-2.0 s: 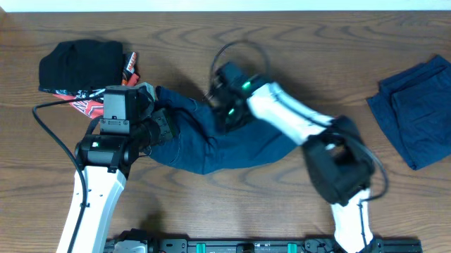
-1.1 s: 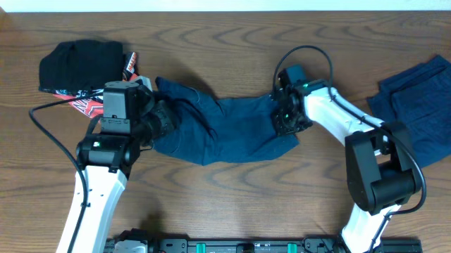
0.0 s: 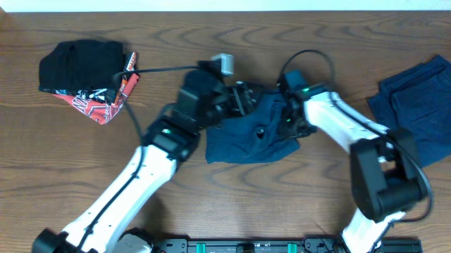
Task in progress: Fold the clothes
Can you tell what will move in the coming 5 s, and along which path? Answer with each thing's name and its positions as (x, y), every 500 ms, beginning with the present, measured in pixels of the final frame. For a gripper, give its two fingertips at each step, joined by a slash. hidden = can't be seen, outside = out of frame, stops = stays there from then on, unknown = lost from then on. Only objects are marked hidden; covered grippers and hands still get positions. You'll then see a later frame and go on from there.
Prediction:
robot's left gripper: (246, 89)/(261, 85) (204, 90)/(219, 84) (210, 113)/(225, 107) (203, 146)/(219, 140) (205, 148)/(224, 140) (220, 109)/(236, 109) (219, 125)/(234, 128) (216, 137)/(231, 135) (207, 109)/(236, 107) (222, 109)/(248, 111) (244, 111)/(244, 111)
robot's right gripper: (286, 134)/(295, 133) (285, 89)/(295, 86) (262, 137)/(270, 136) (281, 139)/(290, 138) (302, 99)/(313, 99) (284, 125)/(294, 126) (274, 143)/(283, 143) (278, 110)/(289, 109) (282, 103)/(303, 100) (288, 99)/(312, 96) (289, 102)/(312, 99)

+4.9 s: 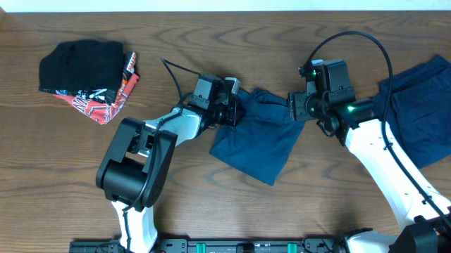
navy blue shorts: (259, 134) (233, 99) (127, 40) (90, 47) (93, 48) (102, 45) (114, 43) (116, 43) (117, 43) (120, 48) (109, 48)
folded black garment: (82, 67) (82, 67) (82, 67) (82, 67) (85, 67) (86, 68) (86, 70) (86, 70) (87, 70) (87, 70) (92, 74)
red printed garment: (99, 91) (99, 91) (99, 91) (99, 91) (99, 91) (98, 92) (96, 92) (96, 92) (96, 92) (94, 92) (92, 97)
robot's left gripper: (242, 112)/(245, 112) (213, 70)/(214, 70) (84, 24)/(85, 23) (51, 46)/(53, 45) outside/(26, 42) (77, 49)/(105, 36) (170, 96)/(200, 99) (156, 100)/(191, 103) (151, 58)/(189, 63) (115, 33)/(147, 29) (67, 63)/(94, 48)
robot's right gripper: (289, 101)/(312, 98) (290, 105)/(312, 102) (291, 111)/(313, 108) (292, 112)/(313, 109) (292, 115)/(314, 112) (288, 111)/(316, 108) (285, 87)/(320, 83) (320, 92)/(356, 96) (320, 96)/(355, 99) (320, 103)/(355, 106) (320, 104)/(355, 108)

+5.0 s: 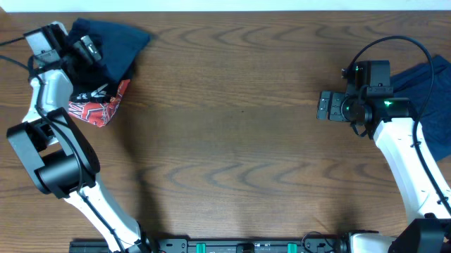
robot's left gripper: (67, 63)/(94, 48) (65, 66)/(92, 51) (84, 41)/(120, 32) (138, 104)/(174, 103) (112, 112)/(156, 112) (104, 157)/(150, 159) (108, 172)/(152, 173) stops
robot's right gripper: (320, 104)/(355, 108) (320, 104)/(355, 108) (320, 89)/(356, 93) (325, 93)/(362, 95) (353, 110)/(398, 116) (343, 153)/(385, 159) (340, 172)/(380, 178) (344, 158)/(386, 162) (339, 138)/(380, 140) (333, 140)/(372, 140) (333, 140)/(372, 140)

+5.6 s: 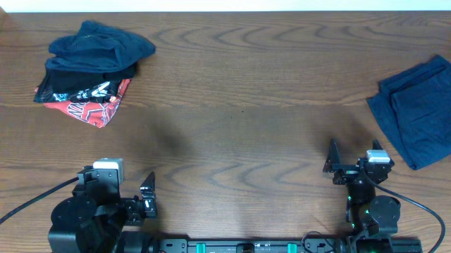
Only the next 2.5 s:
robot's left gripper: (109, 174)/(153, 175) (106, 177)/(150, 177) (113, 159)/(153, 157) (118, 143)/(156, 140) stops

